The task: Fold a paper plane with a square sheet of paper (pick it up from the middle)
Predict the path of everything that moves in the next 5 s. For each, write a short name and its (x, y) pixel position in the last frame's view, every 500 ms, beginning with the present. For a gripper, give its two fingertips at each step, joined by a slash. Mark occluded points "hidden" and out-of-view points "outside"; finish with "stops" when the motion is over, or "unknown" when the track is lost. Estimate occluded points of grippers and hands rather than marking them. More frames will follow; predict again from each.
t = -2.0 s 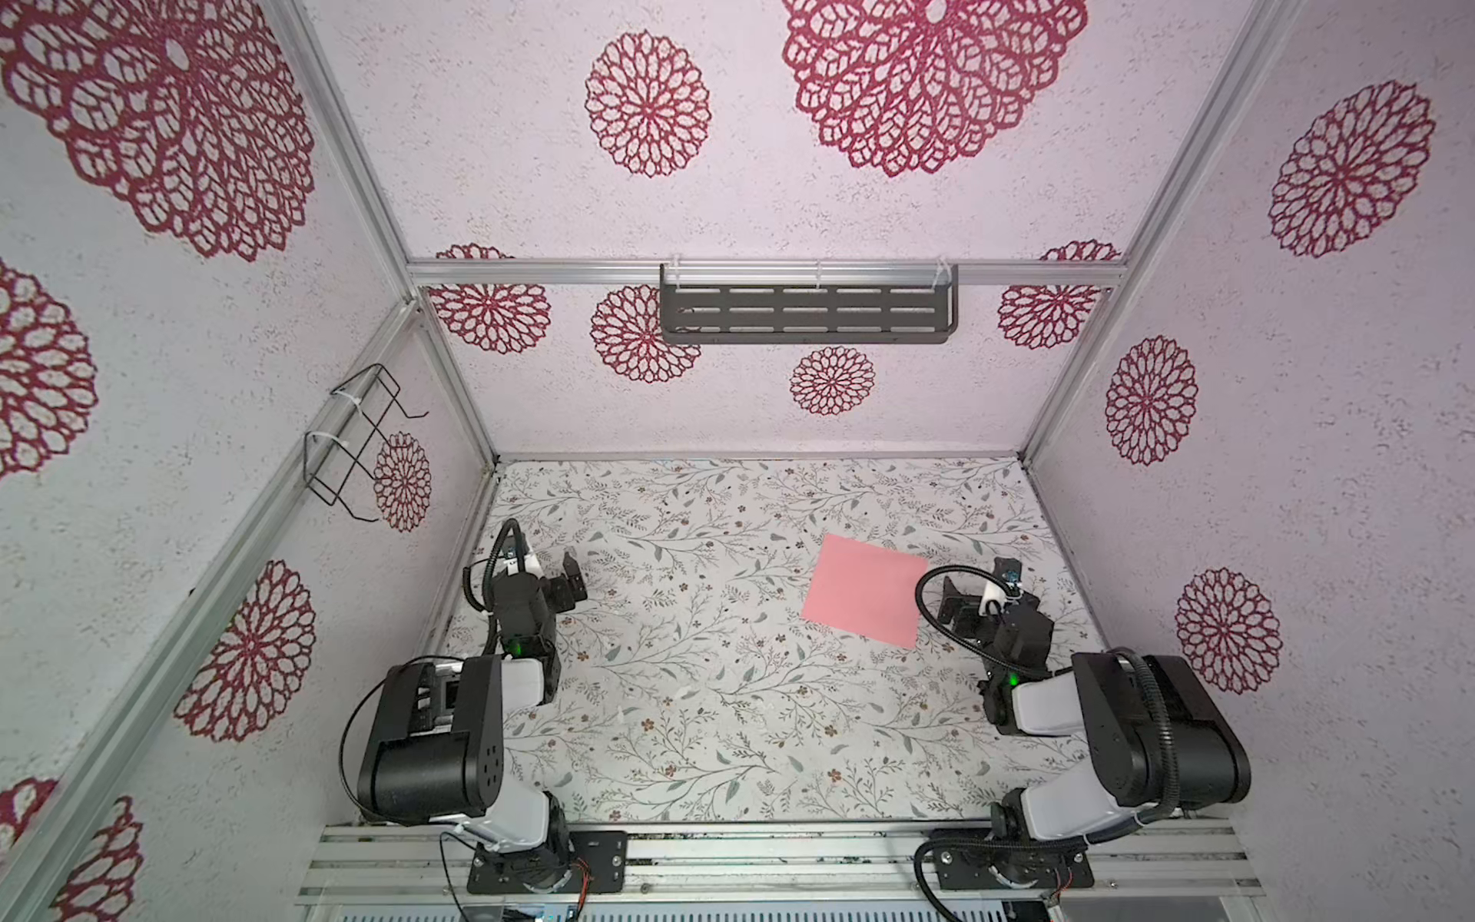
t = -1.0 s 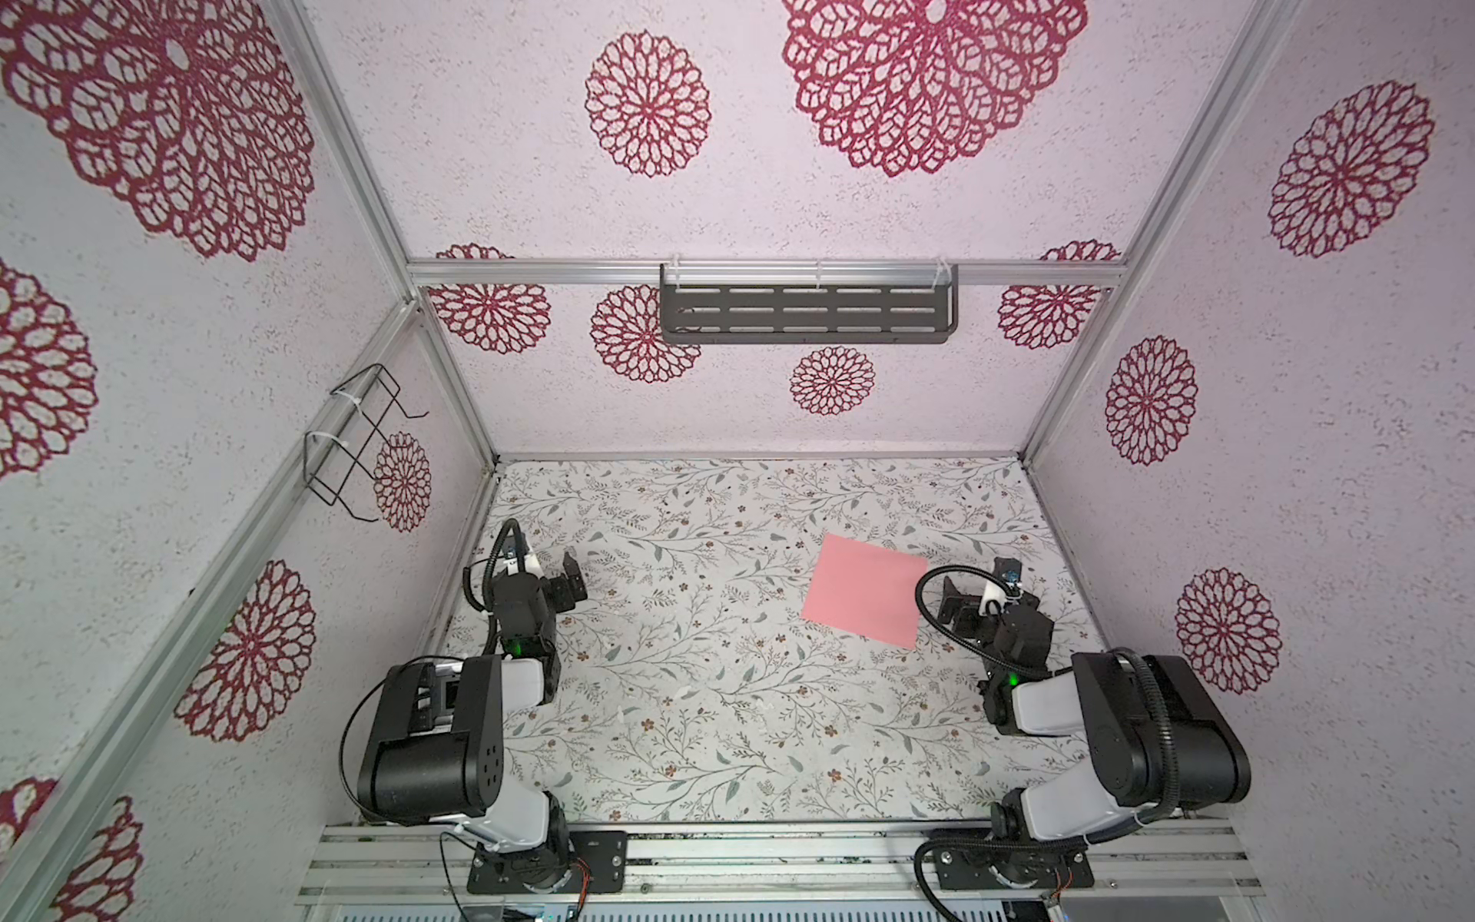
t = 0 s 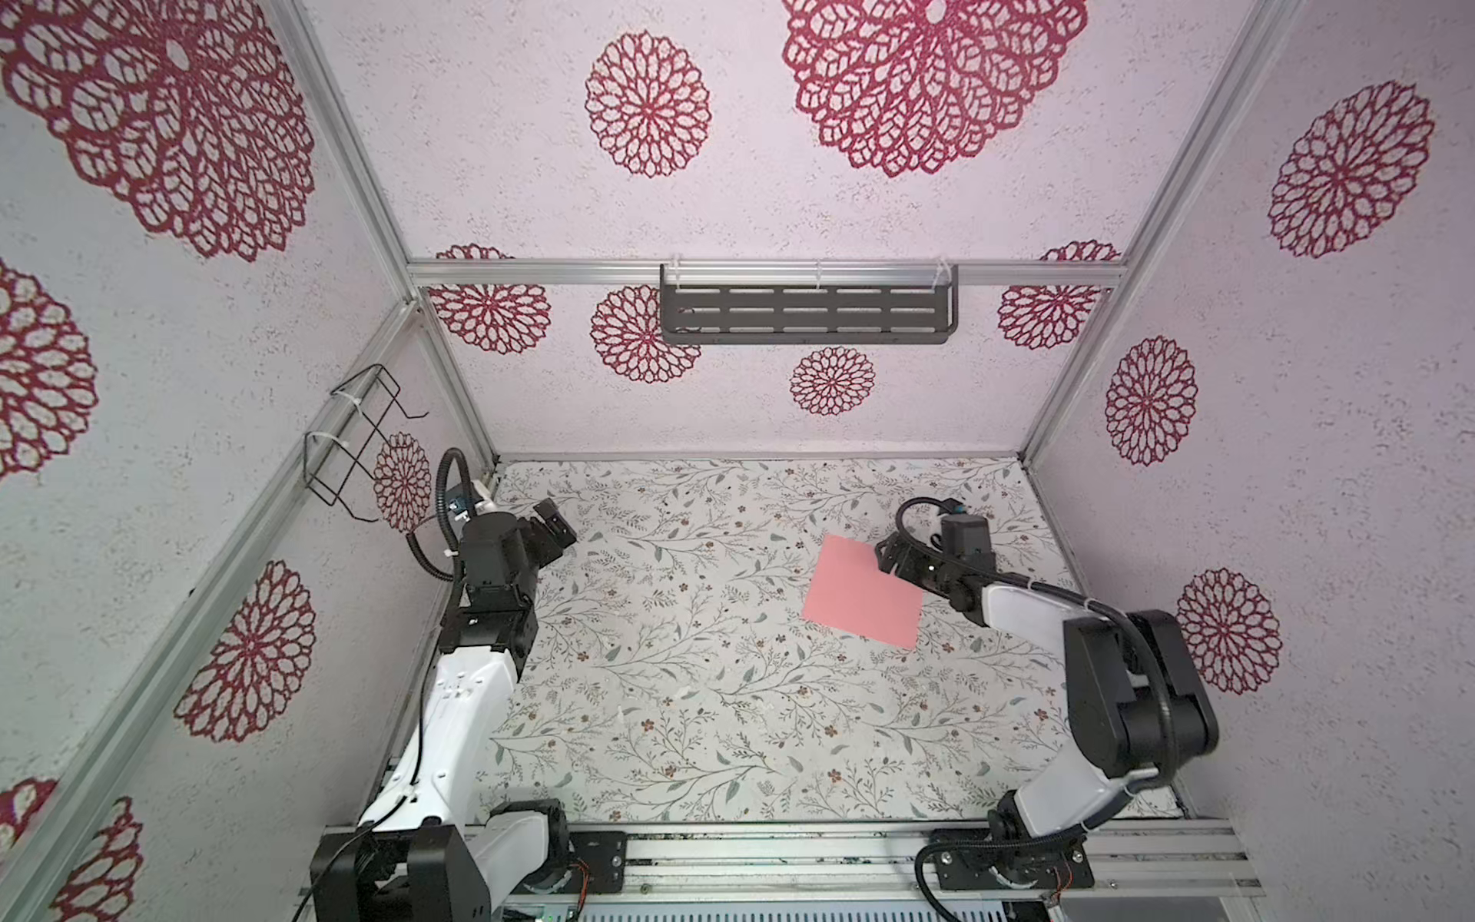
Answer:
pink paper sheet: (867, 590) (857, 594) (824, 615) (782, 644) (789, 646) (799, 647) (802, 648) (802, 648) (800, 643) (789, 640) (779, 627)
robot's left gripper: (497, 534)/(549, 501) (527, 546)/(577, 517) (562, 550)/(609, 522) (661, 600)/(704, 571) (722, 622)/(759, 597) (722, 628)/(761, 604) (756, 637)/(796, 619) (761, 647)/(800, 629) (761, 646)/(800, 626) (762, 644)/(793, 626) (764, 618)/(776, 611)
robot's right gripper: (878, 547)/(919, 564) (835, 558)/(871, 573) (746, 599)/(776, 612) (770, 578)/(800, 591) (770, 594)/(800, 603) (811, 617)/(842, 632) (824, 620)/(849, 632) (819, 633)/(841, 642) (812, 630)/(831, 639) (793, 639)/(806, 646) (810, 609)/(825, 619)

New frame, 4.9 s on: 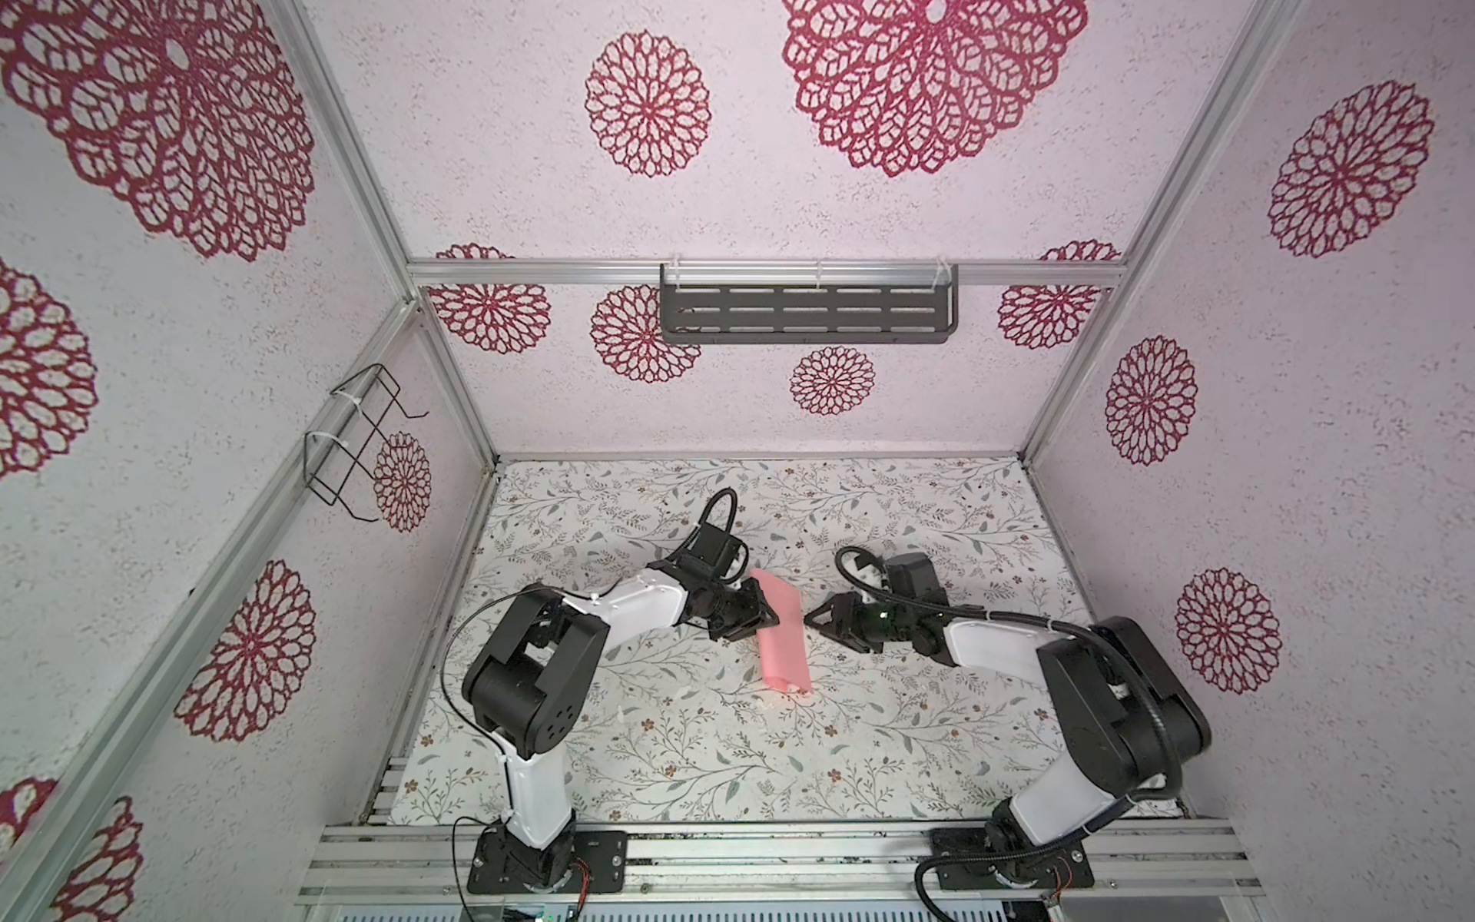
pink paper sheet: (779, 632) (782, 600) (782, 584) (776, 591) (768, 599) (760, 607) (743, 611) (725, 614) (714, 617) stops
robot's left gripper: (765, 628)/(778, 620) (761, 581)/(772, 573) (765, 578)/(774, 570) (757, 596)/(767, 589) (759, 600)/(768, 594) (743, 603)/(762, 591) (702, 624)/(738, 604) (673, 630)/(710, 606) (675, 630)/(703, 611) (676, 632)/(694, 620) (671, 632)/(689, 621)
robot's right gripper: (805, 621)/(819, 631) (805, 576)/(824, 589) (791, 576)/(802, 587) (794, 579)/(799, 584) (791, 583)/(795, 587) (780, 595)/(780, 595) (761, 604)/(761, 605) (735, 600)/(736, 600) (719, 602)/(720, 603) (714, 598)/(724, 602) (737, 576)/(752, 580)

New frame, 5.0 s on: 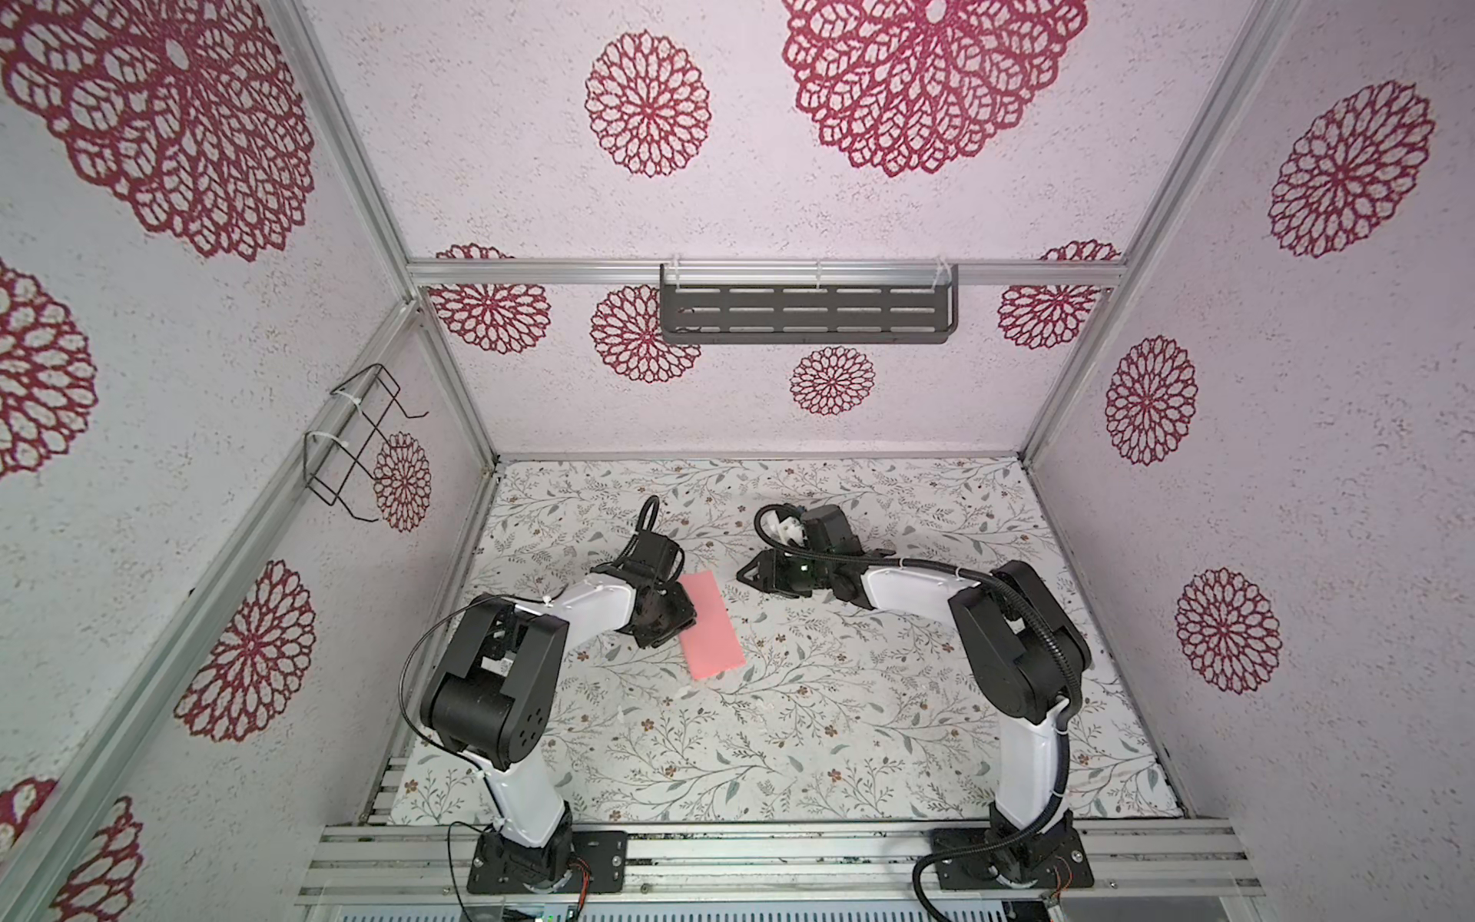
robot's right gripper: (737, 576)/(752, 580) (736, 582)/(751, 586) (734, 586)/(748, 590) (726, 597)/(740, 601) (720, 604)/(731, 607) (715, 610)/(720, 611) (725, 605)/(730, 607) (713, 603)/(719, 605) (715, 616)/(721, 617) stops

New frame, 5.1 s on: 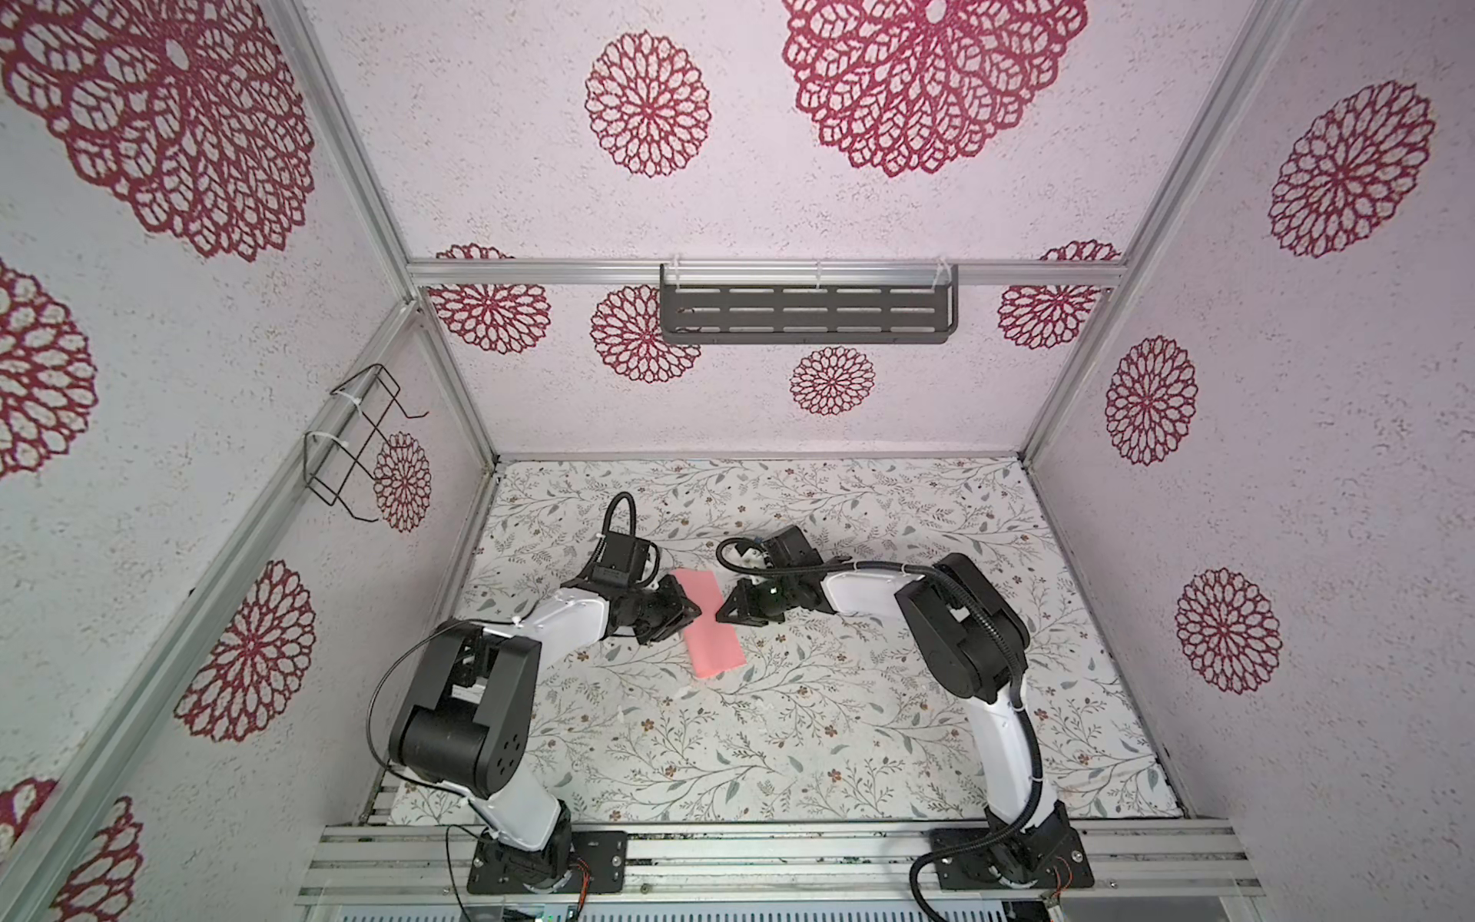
robot's left gripper: (692, 618)/(700, 611) (688, 633)/(692, 630) (662, 638)/(664, 636) (689, 642)/(690, 641) (677, 645)/(679, 644) (693, 660)/(695, 659) (677, 672)/(680, 671) (685, 654)/(688, 652) (694, 652)/(696, 650) (689, 675)/(691, 674) (672, 661)/(682, 656)

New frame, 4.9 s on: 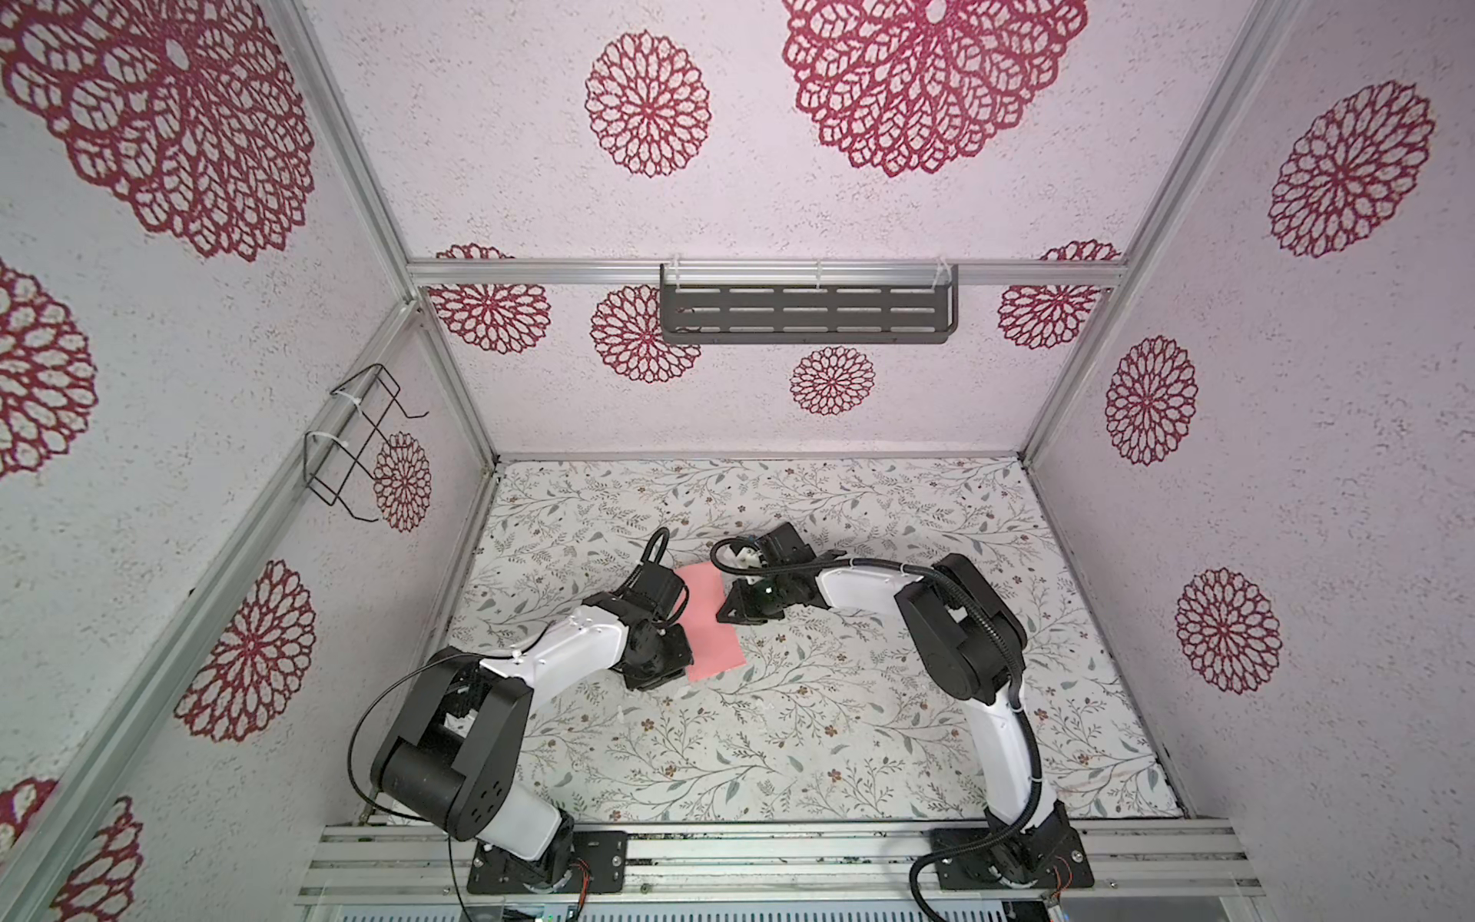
robot's left gripper: (671, 676)/(680, 672) (677, 613)/(682, 610) (681, 615)/(683, 613) (682, 613)/(684, 612) (681, 613)/(683, 612) (681, 612)/(683, 611) (681, 613)/(683, 611) (671, 612)/(679, 607) (671, 596)/(675, 593) stops
robot's right gripper: (721, 621)/(725, 621) (721, 621)/(724, 621) (721, 620)/(724, 620) (724, 608)/(727, 608) (716, 594)/(720, 595) stops

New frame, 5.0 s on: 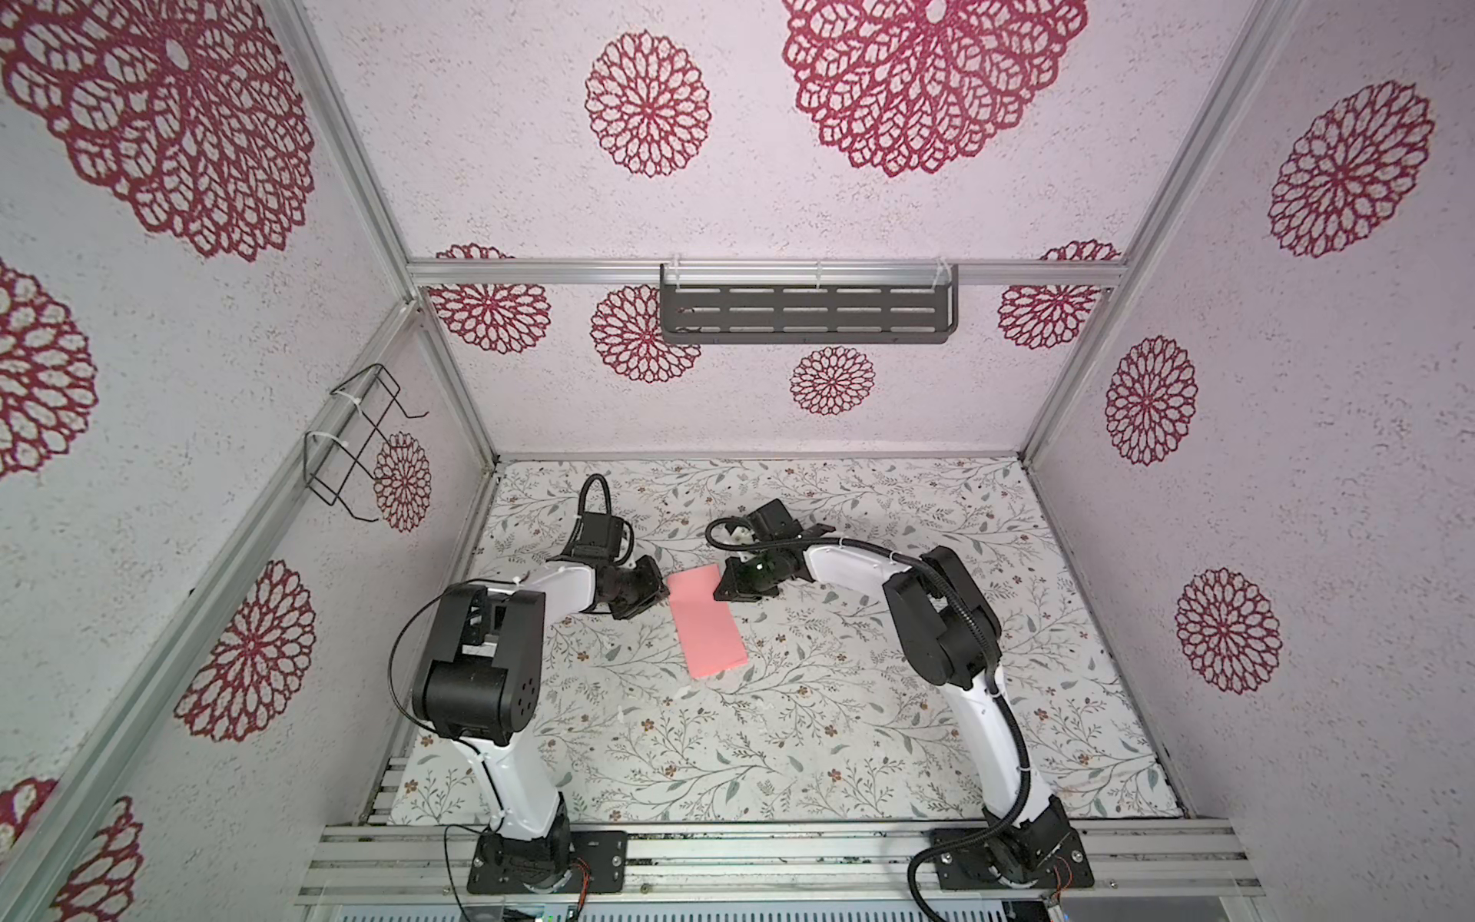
pink paper sheet: (708, 622) (708, 622) (708, 622) (708, 622) (706, 624) (713, 619) (731, 607) (751, 594) stops
robot's left gripper: (666, 594)/(669, 592) (673, 584)/(676, 582) (646, 586)/(649, 584) (670, 584)/(674, 582) (639, 593)/(648, 586) (674, 636)/(694, 617) (731, 623)/(754, 606) (708, 595)/(725, 582) (725, 587)/(730, 583) (735, 597)/(739, 594) (732, 605)/(736, 603)
robot's right gripper: (718, 598)/(721, 598) (717, 598)/(721, 598) (718, 598)/(721, 598) (718, 598)/(721, 598) (717, 596)/(721, 596) (721, 582)/(736, 583) (769, 569)/(783, 572) (751, 583)/(758, 586) (737, 601)/(739, 602) stops

